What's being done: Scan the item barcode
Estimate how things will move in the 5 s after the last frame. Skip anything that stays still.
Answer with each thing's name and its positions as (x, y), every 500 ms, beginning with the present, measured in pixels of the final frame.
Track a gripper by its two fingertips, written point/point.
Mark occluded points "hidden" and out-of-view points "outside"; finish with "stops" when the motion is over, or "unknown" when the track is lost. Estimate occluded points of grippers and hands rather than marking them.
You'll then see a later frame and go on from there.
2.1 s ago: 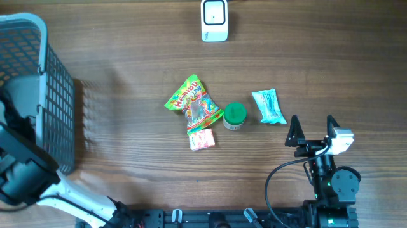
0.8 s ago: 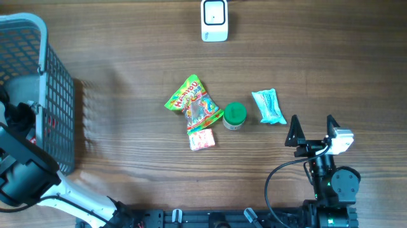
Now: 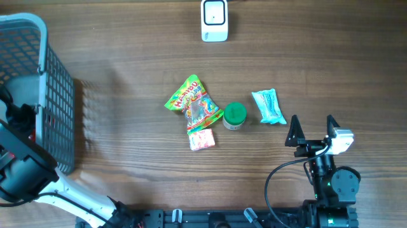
red stick packet: (22, 143) (17, 144) (23, 141) (21, 140) (20, 141) (18, 142) (17, 143) hidden hidden (208, 77) (260, 120)
robot's left gripper: (35, 145)/(51, 121) (33, 134)/(33, 134) (38, 120)/(63, 101) (36, 130)/(56, 106) (19, 142)/(38, 116) (17, 142)/(35, 116) (17, 142)/(34, 116) (10, 121)/(10, 121) outside (222, 69)/(222, 69) (261, 124)/(266, 130)

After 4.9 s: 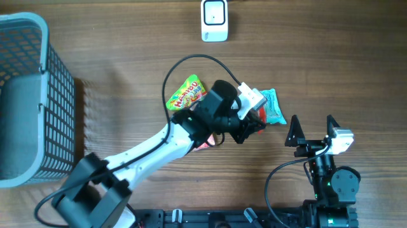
red stick packet: (261, 118) (253, 127) (245, 137) stops
robot's left gripper: (263, 124)/(264, 124) (237, 85)/(263, 105) outside outside outside outside outside (24, 143)/(80, 138) (96, 113)/(134, 113) (107, 122)/(141, 120) (107, 122)/(141, 120)

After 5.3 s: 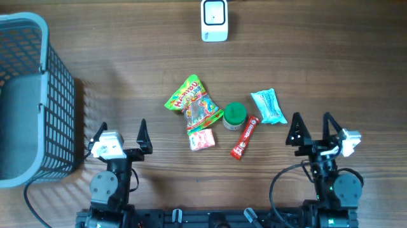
green-lidded jar: (235, 116) (235, 116) (235, 116) (235, 116) (235, 116) (234, 116) (231, 126) (231, 124) (228, 124) (226, 124) (223, 121)
robot's right gripper: (297, 113)/(325, 113) (303, 95)/(337, 100) (245, 99)/(275, 110) (223, 97)/(253, 104) (220, 113)/(249, 118) (218, 113)/(245, 118) (221, 127)/(241, 130) (224, 111)/(250, 112) (220, 118)/(246, 123) (212, 124)/(239, 131) (214, 123)/(233, 132)

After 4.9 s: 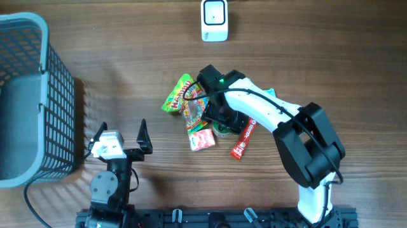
green-lidded jar: (223, 124) (222, 111) (221, 98) (220, 88) hidden hidden (228, 13) hidden (389, 90) (366, 81) (366, 77)
robot's right gripper: (212, 122)/(233, 131) (227, 124)/(245, 131) (223, 118)/(242, 126) (206, 73)/(221, 74) outside outside outside (392, 39)/outside (381, 76)/(406, 94) (365, 59)/(381, 83) outside/(398, 19)

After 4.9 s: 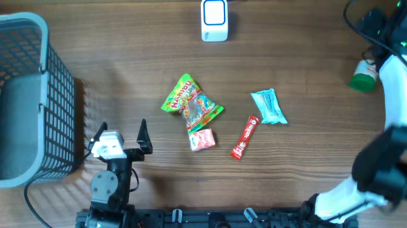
green-lidded jar: (364, 76) (372, 79) (374, 80) (372, 79) (376, 81) stops
teal packet: (269, 106) (269, 106) (253, 107) (227, 108) (197, 107) (209, 41) (211, 9) (264, 9) (320, 26) (353, 50) (366, 60)
robot's right gripper: (373, 11)/(399, 33) (229, 53)/(261, 57) (243, 107)/(272, 101) (268, 106)/(269, 106) (195, 103)/(196, 104) (206, 74)/(207, 74) outside (239, 7)/(241, 7) (354, 41)/(356, 42) (332, 6)/(366, 17) (191, 96)/(215, 81)

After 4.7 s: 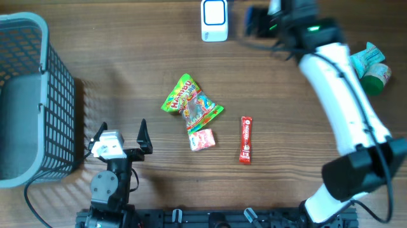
green Haribo candy bag: (192, 103) (192, 105) (202, 111) (216, 118) (214, 115) (216, 27) (212, 4) (250, 8) (342, 44) (395, 91) (396, 110)
robot's right gripper: (243, 24)/(276, 23) (185, 111)/(204, 93) (204, 108)/(204, 108) (215, 117)/(216, 117) (213, 113)/(213, 113) (220, 21)/(220, 21) outside (235, 2)/(235, 2) (359, 51)/(359, 51) (399, 72)/outside (240, 98)/(268, 109)

